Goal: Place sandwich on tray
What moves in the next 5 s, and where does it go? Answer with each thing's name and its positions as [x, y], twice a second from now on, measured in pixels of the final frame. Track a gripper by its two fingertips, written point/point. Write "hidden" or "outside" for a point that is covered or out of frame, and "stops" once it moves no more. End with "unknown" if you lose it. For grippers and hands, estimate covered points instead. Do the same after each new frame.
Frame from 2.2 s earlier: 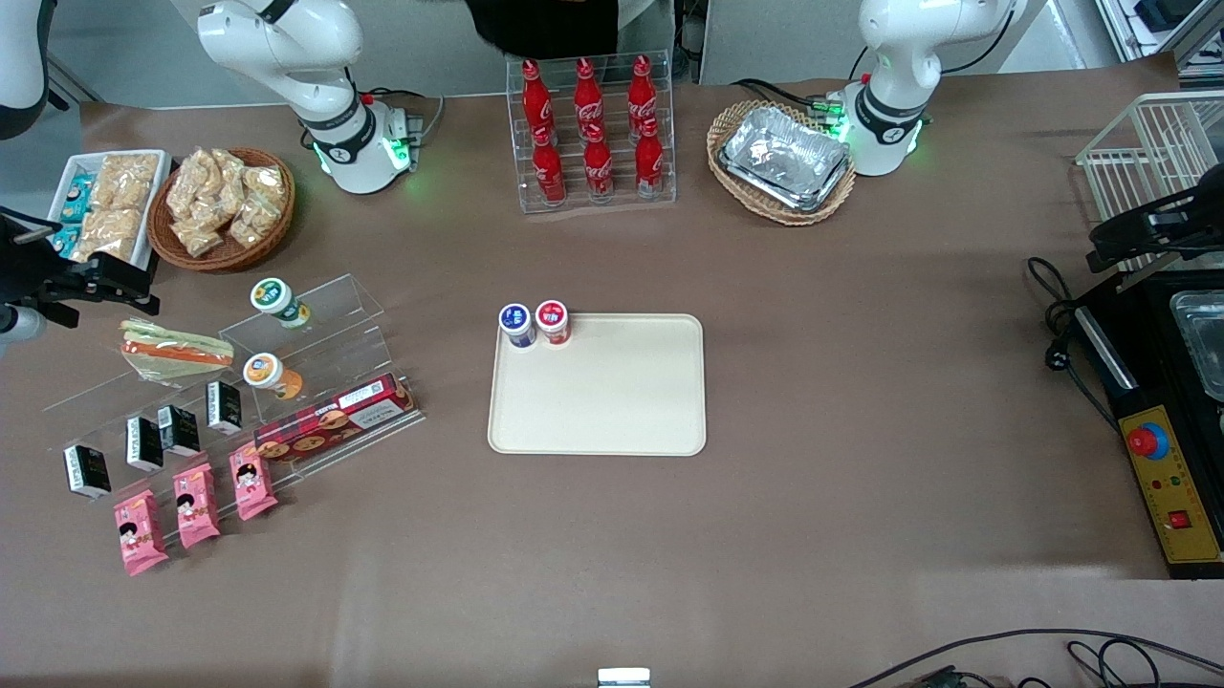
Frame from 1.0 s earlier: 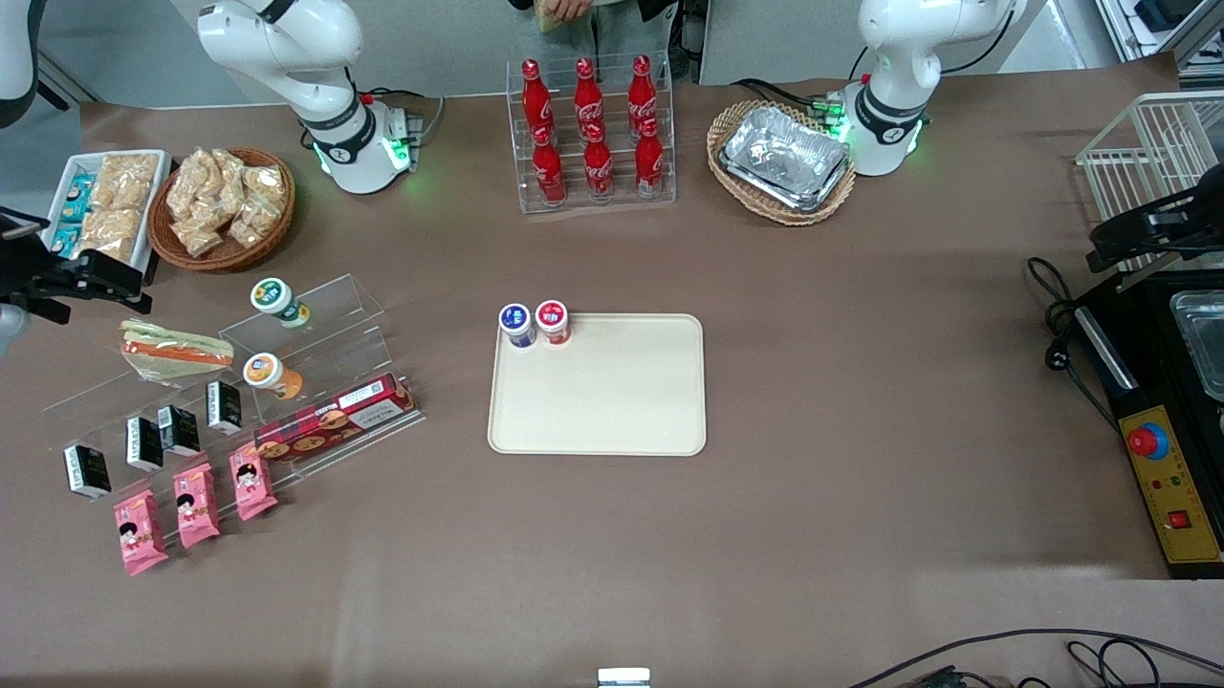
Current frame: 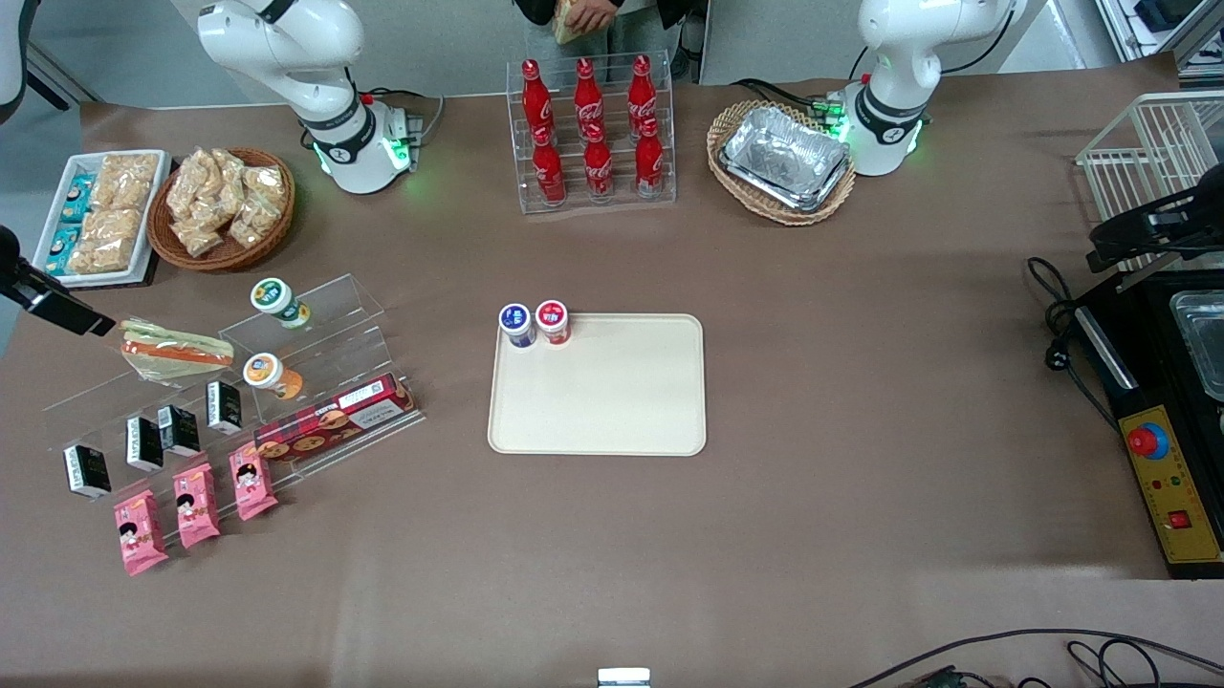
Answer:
left gripper: [115, 327]/[107, 321] [111, 335]/[99, 304] [109, 345]/[94, 286] [117, 342]/[108, 279] [135, 344]/[137, 285] [140, 355]/[147, 297] [144, 366]/[156, 310] [150, 375]/[164, 320] [159, 378]/[171, 327] [169, 374]/[174, 338] [163, 373]/[166, 343]

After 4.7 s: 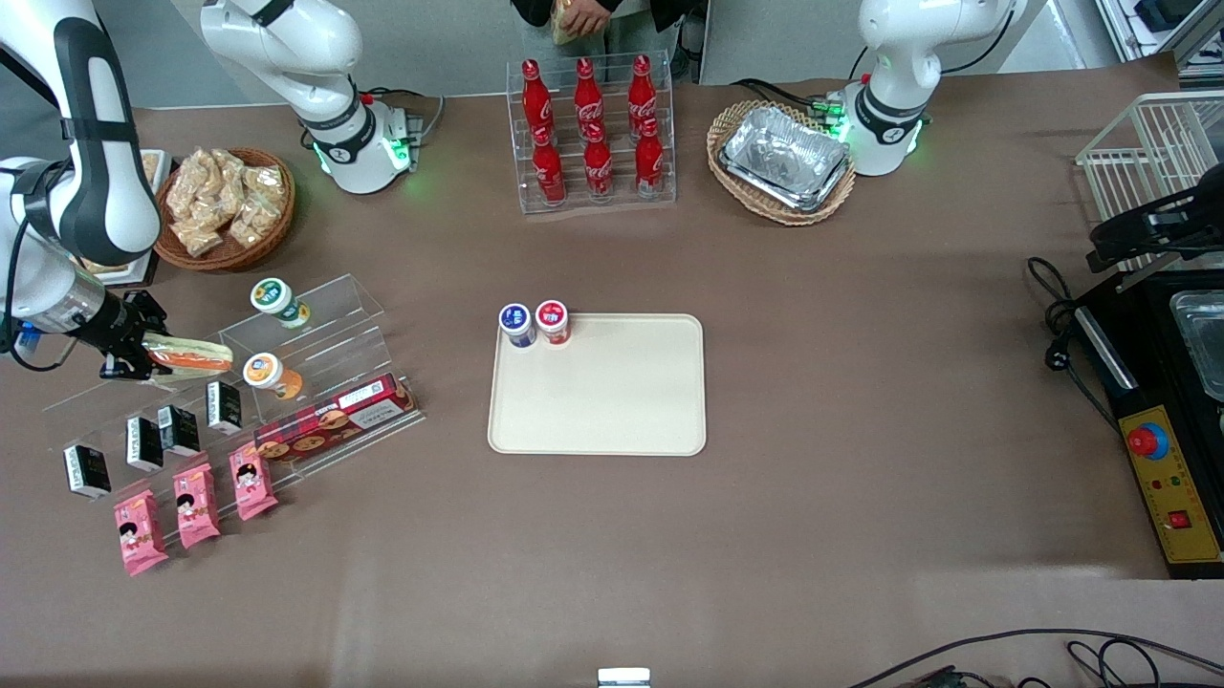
wrapped triangular sandwich: [176, 355] [165, 359] [143, 351] [190, 355] [310, 350] [416, 371] [522, 393] [567, 412] [586, 421] stops
left gripper: [170, 373]/[174, 342] [157, 373]/[161, 344] [132, 364]/[133, 337] [177, 368]/[178, 340] [294, 363]/[302, 333] [396, 385]/[405, 355] [497, 409]/[506, 378] [545, 427]/[553, 397] [567, 436]/[575, 406] stops

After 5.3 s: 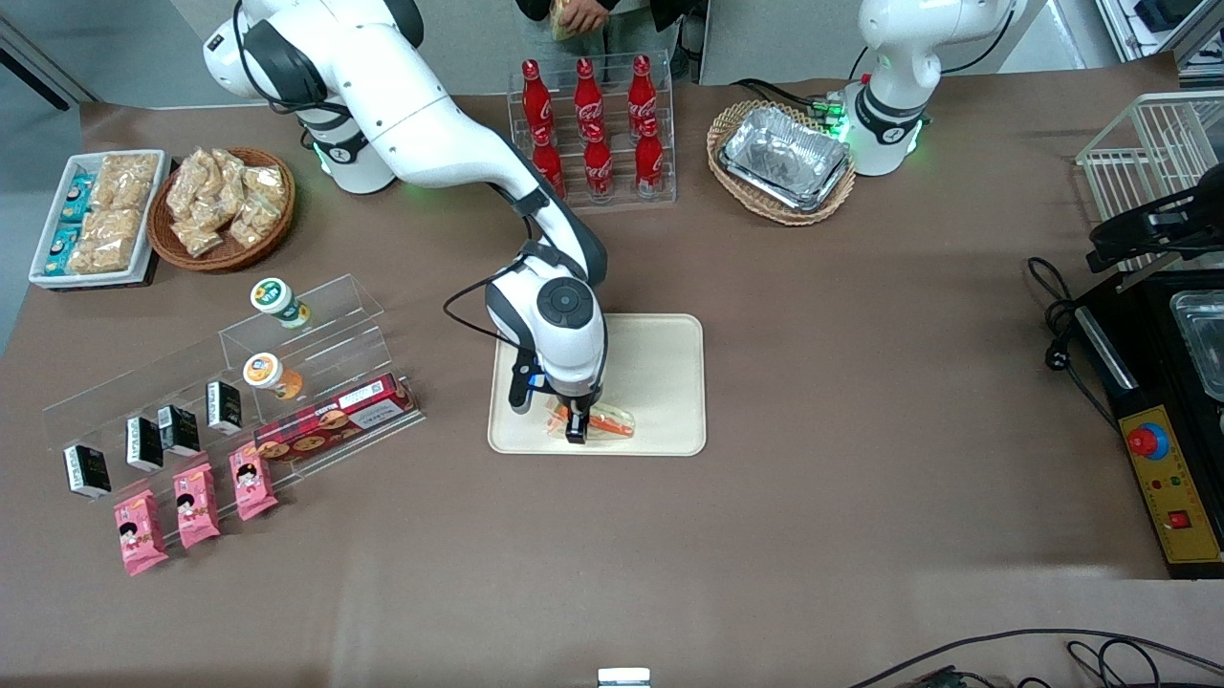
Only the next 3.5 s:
left gripper: [576, 441]/[583, 398] [572, 452]/[580, 394] [561, 444]/[571, 387] [515, 428]/[524, 373] [383, 419]/[377, 376] [265, 386]/[259, 369] [200, 362]/[195, 344] [128, 346]/[120, 325]

